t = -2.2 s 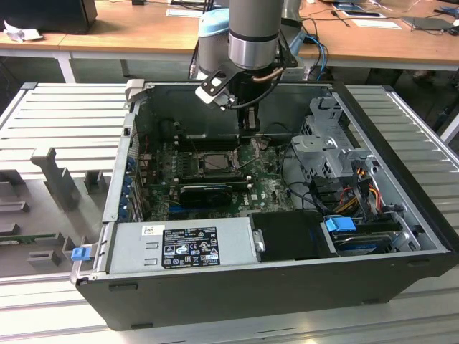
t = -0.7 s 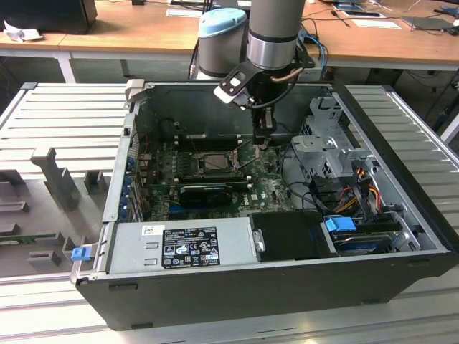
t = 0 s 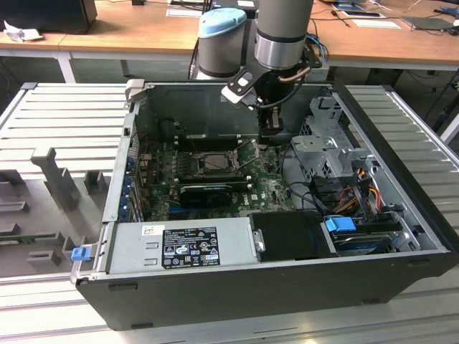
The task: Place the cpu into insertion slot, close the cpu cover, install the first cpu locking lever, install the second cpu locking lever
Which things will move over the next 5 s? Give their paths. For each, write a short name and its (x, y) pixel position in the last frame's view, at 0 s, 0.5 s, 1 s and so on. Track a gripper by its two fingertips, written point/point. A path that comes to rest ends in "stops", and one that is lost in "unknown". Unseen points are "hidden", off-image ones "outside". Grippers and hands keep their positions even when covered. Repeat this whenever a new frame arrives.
metal CPU socket cover: (246, 154) (246, 154) (246, 154) (246, 154) (245, 153) (243, 153) (241, 152) (240, 152) (239, 152) stops
gripper: (264, 144)/(263, 144) (266, 144)/(266, 144) (268, 146)/(268, 145) (267, 149)/(267, 149) (264, 150)/(264, 150) (257, 149)/(257, 149) (255, 149)/(255, 149) (253, 149)/(253, 149) (250, 149)/(250, 149) (247, 150)/(247, 149) (245, 150)/(245, 150)

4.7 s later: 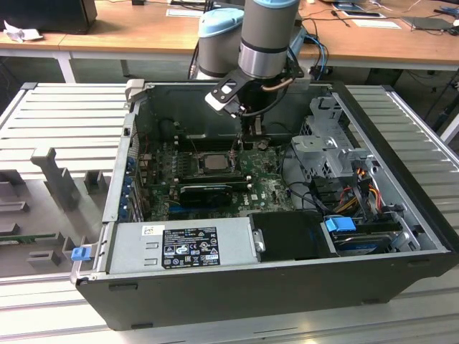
metal CPU socket cover: (237, 151) (236, 151) (235, 151) (233, 151) (227, 155) (217, 162) stops
gripper: (246, 150)/(246, 149) (245, 150)/(245, 150) (244, 150)/(244, 150) (242, 150)/(242, 150) (240, 150)/(239, 150) (238, 151)/(238, 151) (235, 154)/(235, 154) (222, 155)/(222, 155) (219, 156)/(219, 155) stops

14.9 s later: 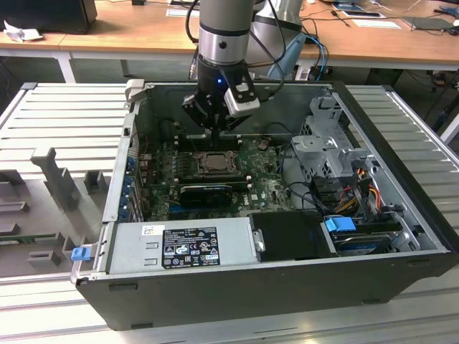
gripper: (215, 144)/(214, 144) (214, 144)/(214, 144) (215, 144)/(214, 144) (213, 144)/(213, 144) (208, 144)/(208, 144) (204, 144)/(204, 144) (197, 144)/(197, 144) (189, 144)/(189, 144) (185, 144)/(185, 144) (183, 142)/(183, 142) (183, 139)/(182, 139)

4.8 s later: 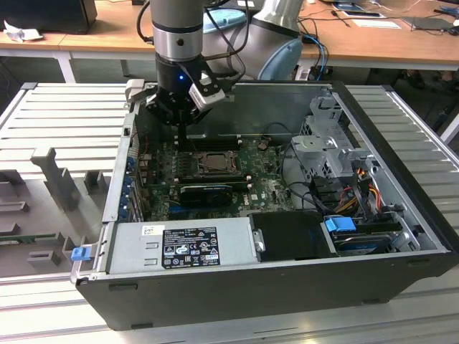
metal CPU locking lever: (191, 141) (191, 141) (192, 141) (195, 140) (201, 141) (210, 145) stops
gripper: (183, 140)/(182, 140) (183, 137)/(182, 137) (183, 135)/(183, 135) (187, 135)/(187, 135) (196, 135)/(196, 135) (208, 136)/(208, 136) (209, 138)/(209, 138) (212, 140)/(211, 140) (214, 141)/(213, 141) (216, 142)/(215, 142) (218, 143)/(218, 143)

